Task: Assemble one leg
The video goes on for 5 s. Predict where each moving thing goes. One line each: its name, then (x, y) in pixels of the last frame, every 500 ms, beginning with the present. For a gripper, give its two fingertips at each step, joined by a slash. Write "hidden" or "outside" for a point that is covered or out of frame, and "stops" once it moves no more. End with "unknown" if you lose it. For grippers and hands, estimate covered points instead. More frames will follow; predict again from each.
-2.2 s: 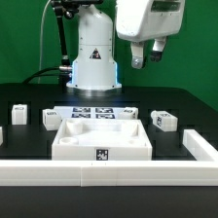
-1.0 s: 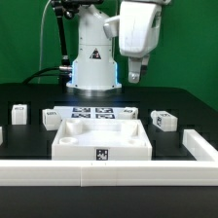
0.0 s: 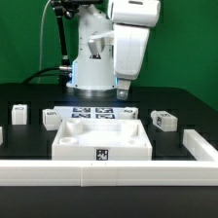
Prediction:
white square tabletop: (102, 140) (102, 140) (102, 140) (102, 140) (102, 140) (102, 140) (102, 139) (106, 139) (125, 141) (147, 145) (152, 147)
gripper: (120, 98)/(119, 89) (110, 106)/(108, 95) (110, 112)/(108, 102) (107, 121)/(105, 110) (104, 131)/(103, 119) (101, 133)/(101, 121) (101, 128)/(101, 126) (101, 128)/(101, 126) (117, 129)/(117, 128) (137, 136)/(136, 135) (139, 138)/(138, 136)

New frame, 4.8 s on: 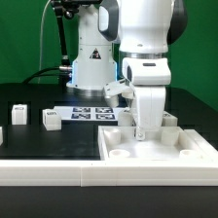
gripper: (139, 138)/(139, 136) (141, 142)/(136, 132) (142, 143)/(136, 131) (151, 114)/(148, 106) (146, 115)/(152, 107) (150, 116)/(170, 111) (156, 114)/(183, 110) (154, 115)/(182, 111) (155, 110)/(184, 107) (157, 116)/(185, 113) (151, 122)/(177, 118)

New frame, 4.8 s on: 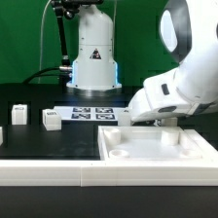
white table leg: (165, 121) (165, 121) (165, 121) (165, 97) (168, 91) (172, 91) (176, 91) (177, 85) (179, 92) (183, 102) (188, 112)
gripper: (153, 121)/(180, 117) (154, 123)/(175, 120) (159, 123)/(171, 121) (160, 106)/(172, 104) (164, 92)/(177, 91) (168, 77)/(181, 75) (169, 85)/(183, 83) (168, 80)/(183, 78) (169, 86)/(185, 84) (187, 94)/(204, 92) (183, 100)/(201, 99)

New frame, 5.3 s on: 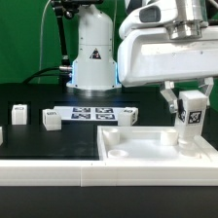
white table leg: (190, 118) (193, 128) (192, 128) (192, 129) (192, 129) (192, 129) (192, 129) (192, 129) (192, 129) (194, 130) (196, 131)
gripper: (182, 109)/(199, 107) (184, 122)/(201, 120) (182, 126)/(199, 124) (172, 127)/(209, 123) (172, 123)/(210, 119) (173, 116)/(210, 111) (177, 116)/(213, 109) (181, 116)/(213, 110) (189, 114)/(206, 111) (189, 115)/(209, 112) (187, 115)/(207, 114)

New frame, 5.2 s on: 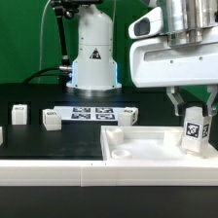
gripper: (187, 115)/(206, 115) (185, 115)/(206, 116) (179, 114)/outside (187, 112)/outside (184, 119)/outside (191, 123)/outside (199, 122)/(216, 120) (197, 122)/(215, 120) (191, 123)/(212, 122) (186, 122)/(207, 122) (184, 121)/(200, 122)

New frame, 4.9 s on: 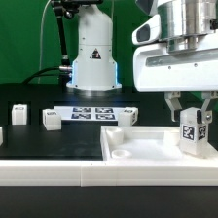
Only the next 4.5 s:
gripper: (184, 122)/(202, 122) (185, 120)/(197, 122) (179, 122)/(204, 126) (178, 122)/outside (179, 125)/outside (178, 127)/(216, 126) (189, 127)/(207, 126) (187, 126)/(207, 127) (185, 125)/(203, 128) (187, 125)/(200, 129)

